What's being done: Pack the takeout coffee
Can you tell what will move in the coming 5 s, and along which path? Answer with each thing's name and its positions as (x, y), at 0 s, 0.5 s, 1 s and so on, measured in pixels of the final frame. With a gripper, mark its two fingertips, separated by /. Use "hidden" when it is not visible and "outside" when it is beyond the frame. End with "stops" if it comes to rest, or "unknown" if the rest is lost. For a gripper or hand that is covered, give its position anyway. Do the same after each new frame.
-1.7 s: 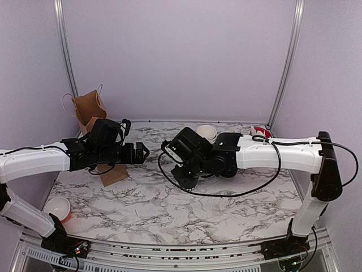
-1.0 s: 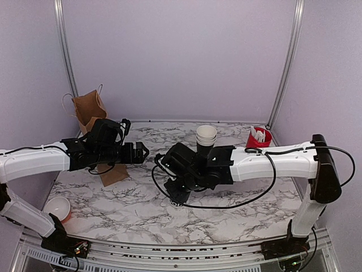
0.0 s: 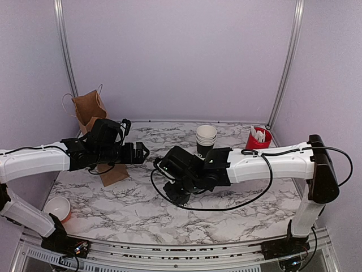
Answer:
black plastic lid: hidden hidden hidden (227, 165) (227, 165) (227, 165) (227, 165) (227, 165) (228, 161) (228, 157) (227, 156)
robot's right gripper: (168, 193)/(172, 189) (162, 192)/(176, 181) (161, 181)/(182, 167) (191, 159)/(212, 150) (218, 157)/(238, 154) (220, 161)/(238, 159) (219, 165)/(236, 162) (221, 166)/(236, 163) (221, 163)/(235, 161) (222, 158)/(237, 156) (223, 159)/(238, 157)

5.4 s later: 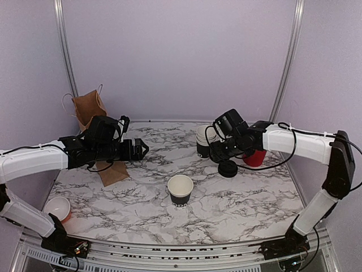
black plastic lid: (218, 152) (187, 168) (179, 181) (180, 184) stops
robot's left gripper: (127, 150)/(148, 149) (130, 153)/(150, 151) (131, 158)/(150, 156) (132, 159)/(151, 157) (132, 160)/(151, 158) (133, 165)/(152, 163) stops
robot's right gripper: (211, 154)/(227, 150) (181, 169)/(196, 159) (173, 186)/(187, 174) (173, 189)/(187, 177) (174, 190)/(187, 178) (171, 189)/(185, 178) stops

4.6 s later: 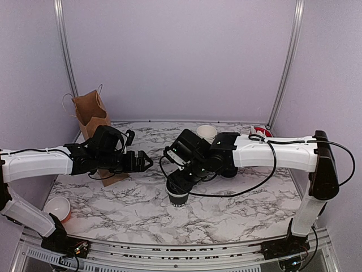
robot's left gripper: (134, 165)/(152, 163) (134, 165)/(152, 163) (134, 165)/(152, 163) (134, 166)/(152, 164) (134, 166)/(152, 164) (141, 176)/(159, 177) (145, 183)/(163, 184) stops
robot's right gripper: (172, 187)/(186, 177) (171, 188)/(185, 178) (171, 188)/(185, 177) (168, 188)/(182, 177) (166, 191)/(180, 180) (165, 191)/(179, 180) (166, 190)/(182, 178) (165, 192)/(184, 178) (166, 189)/(185, 175) (174, 179)/(193, 168) (189, 183)/(207, 177)

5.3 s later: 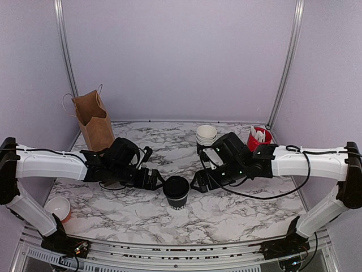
robot's right gripper: (191, 186)/(207, 181) (192, 185)/(207, 181) (191, 185)/(206, 181) (187, 188)/(202, 183) (186, 188)/(202, 183) (186, 188)/(202, 183) (181, 177)/(198, 172) (187, 180)/(203, 176) (187, 183)/(203, 178) stops

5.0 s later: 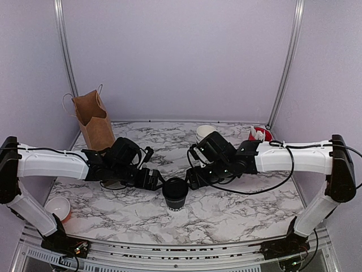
black paper coffee cup: (175, 195) (174, 195) (175, 197) (175, 197) (175, 197) (175, 197) (175, 197) (177, 194) (181, 192) (188, 191) (189, 191)
black plastic lid: (175, 188) (174, 188) (174, 190) (174, 190) (175, 190) (175, 190) (175, 190) (178, 188) (181, 185) (188, 184) (190, 184)
robot's left gripper: (147, 183)/(165, 185) (147, 183)/(165, 185) (148, 178)/(167, 181) (148, 172)/(168, 175) (144, 196)/(162, 204) (147, 220)/(166, 230) (149, 213)/(169, 220) (147, 202)/(167, 208) (150, 192)/(169, 197) (161, 179)/(180, 183) (153, 179)/(172, 183)
robot's right gripper: (185, 184)/(201, 180) (184, 186)/(200, 183) (186, 186)/(202, 182) (187, 182)/(204, 178) (192, 167)/(209, 164) (194, 161)/(210, 158) (193, 160)/(210, 157) (194, 164)/(210, 161) (194, 171)/(210, 167) (201, 171)/(217, 166) (204, 172)/(219, 168)

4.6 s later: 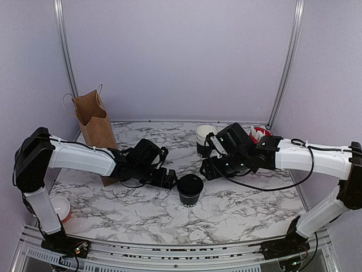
black paper coffee cup: (189, 191) (189, 191) (188, 191) (187, 188) (187, 186) (186, 185) (185, 185) (185, 184) (183, 186) stops
black plastic lid: (190, 184) (190, 184) (188, 184) (187, 182) (187, 179) (187, 178) (186, 177) (186, 177) (183, 179) stops
robot's left gripper: (158, 179)/(177, 182) (156, 183)/(174, 188) (159, 190)/(178, 196) (154, 183)/(173, 187) (155, 180)/(174, 183) (161, 178)/(181, 179) (162, 177)/(182, 179) (163, 177)/(182, 178) (161, 175)/(181, 177) (159, 172)/(179, 174) (152, 170)/(172, 171)
robot's right gripper: (201, 171)/(217, 166) (204, 175)/(219, 171) (202, 183)/(216, 180) (193, 196)/(208, 191) (201, 176)/(216, 174) (197, 172)/(211, 172) (198, 175)/(212, 176) (197, 176)/(211, 176) (194, 178)/(209, 177) (198, 188)/(213, 185) (200, 168)/(214, 169)

